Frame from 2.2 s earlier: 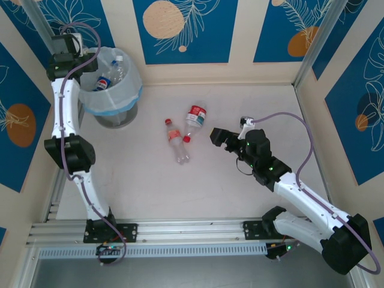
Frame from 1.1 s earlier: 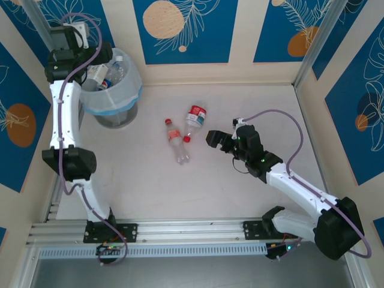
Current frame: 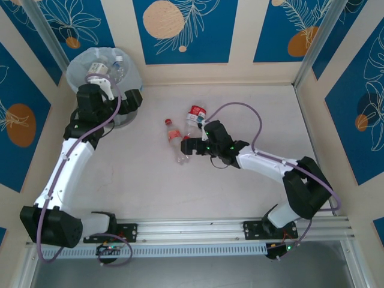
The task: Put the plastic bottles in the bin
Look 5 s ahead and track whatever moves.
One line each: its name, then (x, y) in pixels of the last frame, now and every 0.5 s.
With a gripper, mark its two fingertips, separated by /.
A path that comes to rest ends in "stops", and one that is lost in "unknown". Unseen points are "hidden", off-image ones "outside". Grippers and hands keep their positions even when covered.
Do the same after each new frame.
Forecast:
slim cola bottle with red cap: (177, 142) (177, 142) (177, 142) (176, 132) (171, 123) (166, 117) (161, 117) (162, 116) (162, 116) (160, 116) (154, 108)
robot's left gripper: (119, 98)/(139, 93) (121, 109)/(141, 104) (122, 110)/(141, 105) (131, 119)/(149, 114) (147, 119)/(159, 114) (159, 117)/(169, 114) (166, 115)/(174, 112) (168, 114)/(174, 112) (168, 115)/(174, 113) (166, 116)/(172, 113) (163, 112)/(170, 109)
robot's right gripper: (183, 145)/(201, 144) (171, 153)/(189, 148) (175, 159)/(189, 154) (178, 154)/(188, 150) (172, 145)/(182, 141) (166, 144)/(175, 140) (162, 145)/(171, 141) (163, 145)/(171, 140) (162, 146)/(174, 141) (167, 142)/(183, 134) (173, 143)/(190, 133)

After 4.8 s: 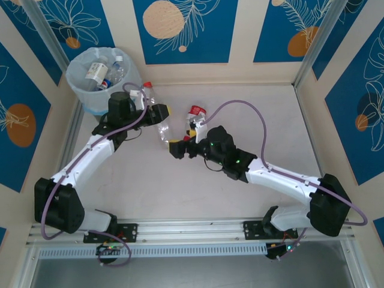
slim cola bottle with red cap: (159, 115) (147, 98) (121, 72) (102, 51) (101, 50) (105, 56) (107, 63) (107, 70) stops
robot's left gripper: (164, 113)/(171, 111) (155, 100)/(163, 98) (117, 63)/(128, 61) (92, 44)/(106, 42) (96, 45)/(110, 47) (98, 50)/(113, 54) (93, 57)/(116, 61) (96, 57)/(119, 55) (113, 89)/(132, 84) (112, 98)/(132, 92) (113, 99)/(132, 94)
robot's right gripper: (170, 142)/(187, 132) (182, 140)/(201, 132) (192, 136)/(210, 134) (195, 138)/(214, 137) (197, 138)/(216, 139) (199, 140)/(218, 140) (199, 140)/(218, 141) (191, 141)/(211, 142) (184, 138)/(199, 142) (182, 136)/(195, 140) (186, 138)/(193, 140)

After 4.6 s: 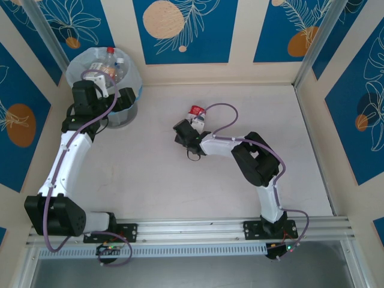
wide water bottle with red label: (194, 121) (187, 115) (180, 109) (172, 104) (157, 100) (156, 99) (153, 97) (139, 88) (109, 65) (93, 57) (93, 63)
robot's left gripper: (112, 98)/(132, 92) (114, 99)/(133, 94) (137, 104)/(152, 99) (154, 108)/(168, 104) (160, 103)/(171, 99) (163, 99)/(169, 97) (156, 92)/(162, 90) (143, 77)/(147, 76) (104, 55)/(110, 52) (78, 41)/(86, 39) (75, 55)/(89, 52)
robot's right gripper: (182, 135)/(194, 140) (186, 137)/(192, 139) (186, 133)/(191, 133) (175, 130)/(179, 130) (165, 129)/(167, 129) (162, 131)/(164, 131) (166, 129)/(173, 128) (177, 128)/(188, 126) (180, 128)/(192, 125) (181, 131)/(194, 128) (184, 130)/(197, 128)

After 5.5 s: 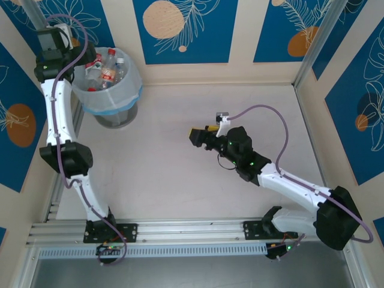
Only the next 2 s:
robot's left gripper: (65, 55)/(88, 49) (76, 98)/(98, 89) (93, 145)/(113, 137) (113, 142)/(133, 142) (117, 139)/(137, 140)
robot's right gripper: (192, 129)/(206, 127) (250, 124)/(271, 131) (264, 135)/(282, 145) (247, 133)/(266, 135) (244, 135)/(264, 136)

